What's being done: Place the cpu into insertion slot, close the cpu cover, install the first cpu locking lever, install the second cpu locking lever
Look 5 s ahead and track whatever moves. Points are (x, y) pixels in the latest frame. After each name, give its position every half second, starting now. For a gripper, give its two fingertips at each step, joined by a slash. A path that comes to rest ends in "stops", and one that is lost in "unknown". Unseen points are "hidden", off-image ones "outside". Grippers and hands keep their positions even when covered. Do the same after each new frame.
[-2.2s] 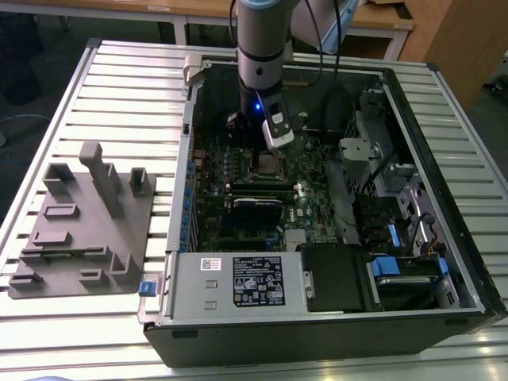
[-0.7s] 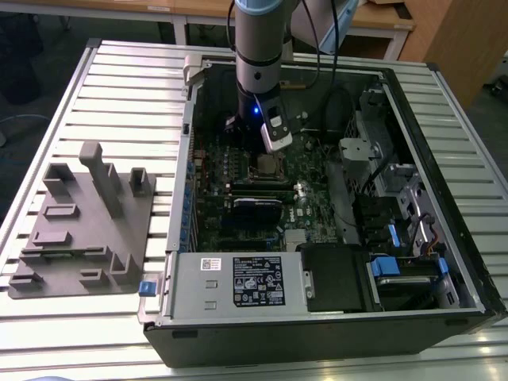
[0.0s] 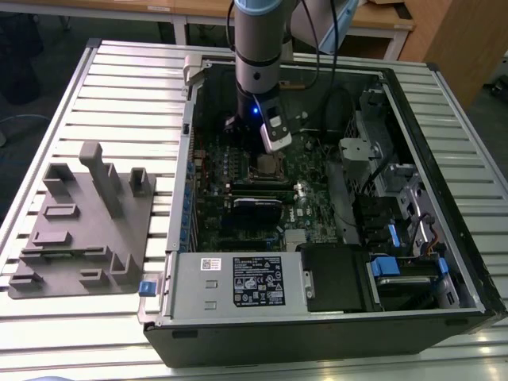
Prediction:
gripper: (244, 167)/(243, 167) (243, 167)/(243, 167) (243, 167)/(242, 167) (243, 167)/(243, 167) (243, 166)/(243, 166) (243, 163)/(243, 163) (243, 160)/(243, 160) (243, 160)/(243, 160) (247, 160)/(246, 160) (252, 160)/(252, 160) (258, 160)/(258, 160)

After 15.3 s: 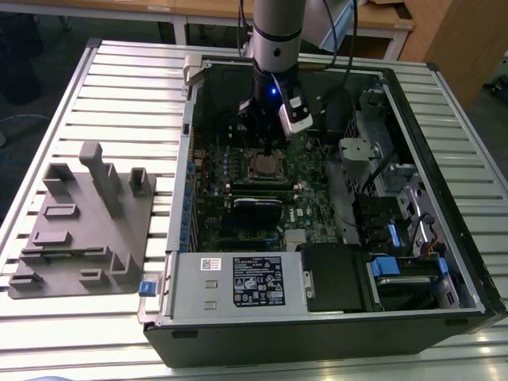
gripper: (258, 156)/(257, 156) (258, 155)/(258, 155) (256, 155)/(256, 155) (248, 155)/(248, 155) (242, 156)/(241, 156) (239, 156)/(239, 156) (240, 153)/(239, 153) (240, 149)/(240, 149) (240, 145)/(240, 145) (240, 144)/(239, 144) (235, 145)/(234, 144)

